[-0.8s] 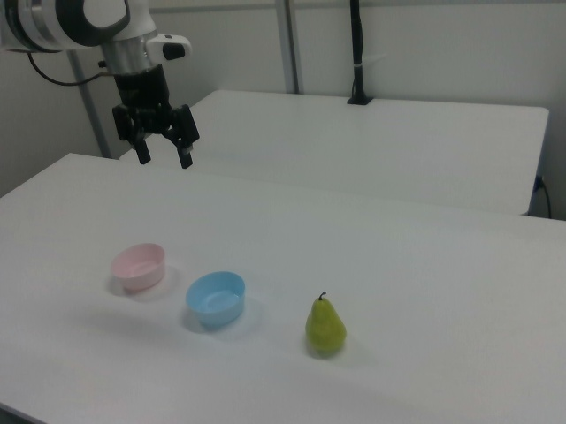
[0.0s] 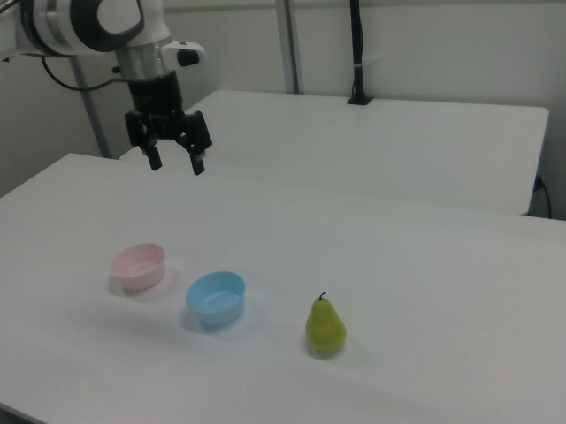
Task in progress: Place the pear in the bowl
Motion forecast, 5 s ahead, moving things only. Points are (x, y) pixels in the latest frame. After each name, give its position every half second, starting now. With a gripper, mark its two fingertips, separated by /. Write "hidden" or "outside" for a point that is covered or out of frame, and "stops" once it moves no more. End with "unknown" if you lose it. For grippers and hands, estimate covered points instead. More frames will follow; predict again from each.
green pear: (325, 326) (325, 326) (325, 326) (325, 326) (323, 321) (311, 298) (300, 274) (265, 252) (186, 229) (160, 232) (152, 244)
gripper: (199, 173)/(161, 169) (255, 196)/(209, 192) (311, 253)/(264, 245) (332, 299)/(286, 290) (349, 331)/(306, 323) (347, 334)/(312, 327) (343, 306)/(307, 301) (278, 249)/(245, 246) (196, 227)/(168, 226) (156, 238)/(129, 238) (147, 250)/(121, 250)

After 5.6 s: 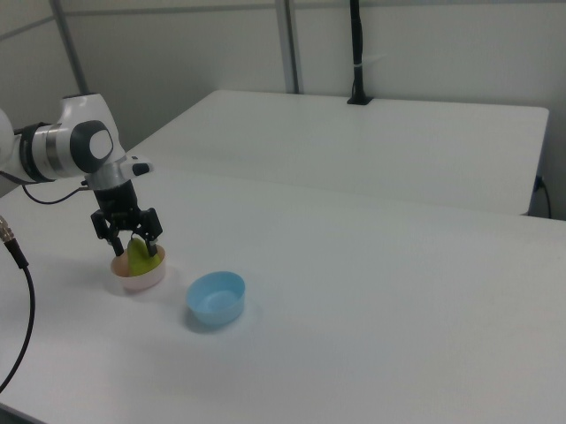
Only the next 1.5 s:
gripper: (153, 255)/(123, 255) (153, 228)/(120, 228) (164, 187)/(129, 185) (170, 172)/(132, 167)

